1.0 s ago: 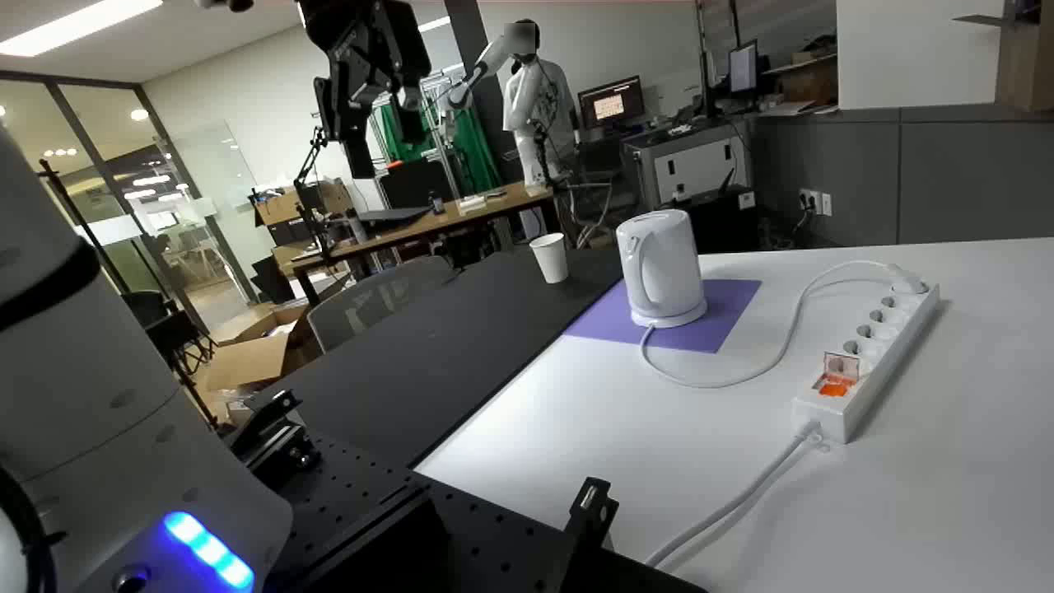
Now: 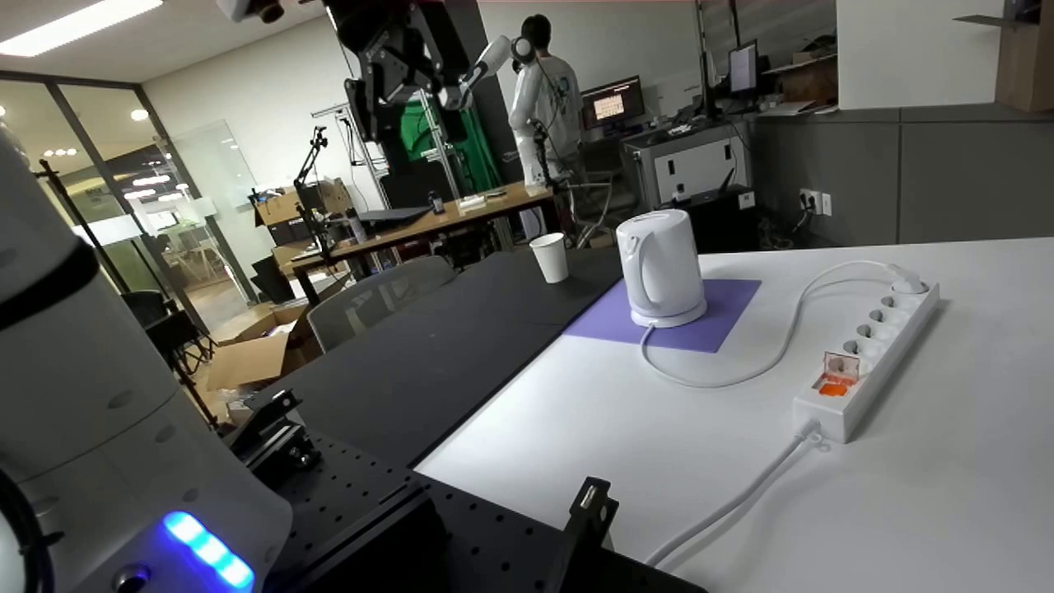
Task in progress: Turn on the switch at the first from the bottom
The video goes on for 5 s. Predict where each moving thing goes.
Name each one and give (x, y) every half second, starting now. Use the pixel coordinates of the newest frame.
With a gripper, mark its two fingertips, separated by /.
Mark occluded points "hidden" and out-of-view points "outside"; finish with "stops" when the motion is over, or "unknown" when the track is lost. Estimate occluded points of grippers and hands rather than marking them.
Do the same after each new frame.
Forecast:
gripper: (456, 140)/(406, 173) (618, 155)/(573, 175) (740, 203)/(728, 206) (751, 208)/(746, 208) (754, 204)/(753, 204) (772, 217)/(771, 217) (786, 275)/(786, 275) (808, 329)/(808, 329) (825, 366)/(824, 366) (845, 385)/(844, 385) (852, 387)/(851, 387)

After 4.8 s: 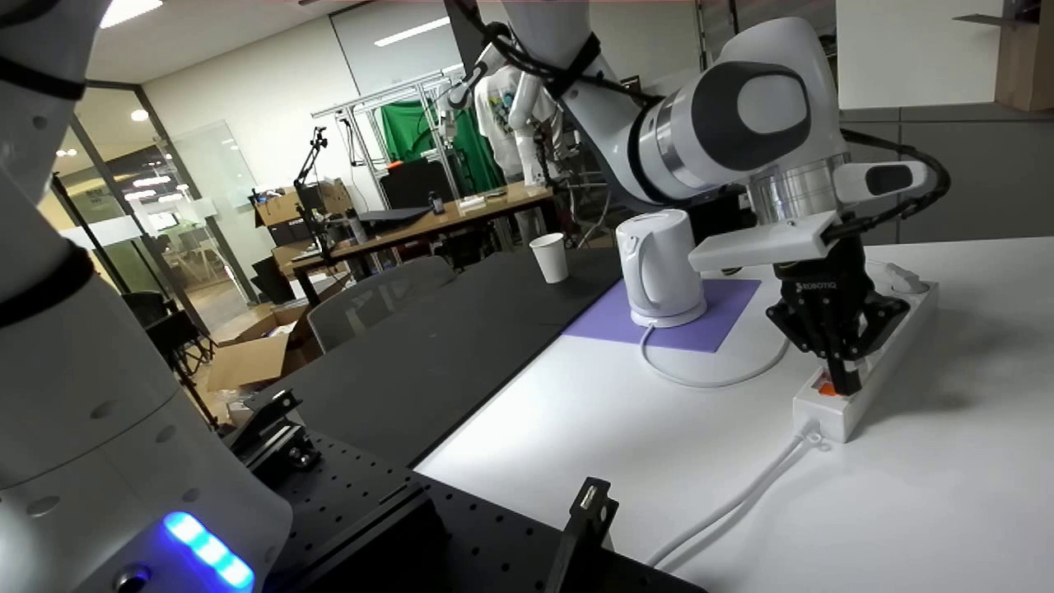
gripper: (849, 388)/(848, 388) (846, 388)/(846, 388) (838, 380)/(837, 380) (832, 381)/(831, 381) (831, 385)/(831, 385) (838, 386)/(837, 386) (862, 400)/(862, 400) (874, 403)/(873, 403) (848, 358)/(848, 358) (845, 232)/(836, 232) (874, 174)/(817, 186)

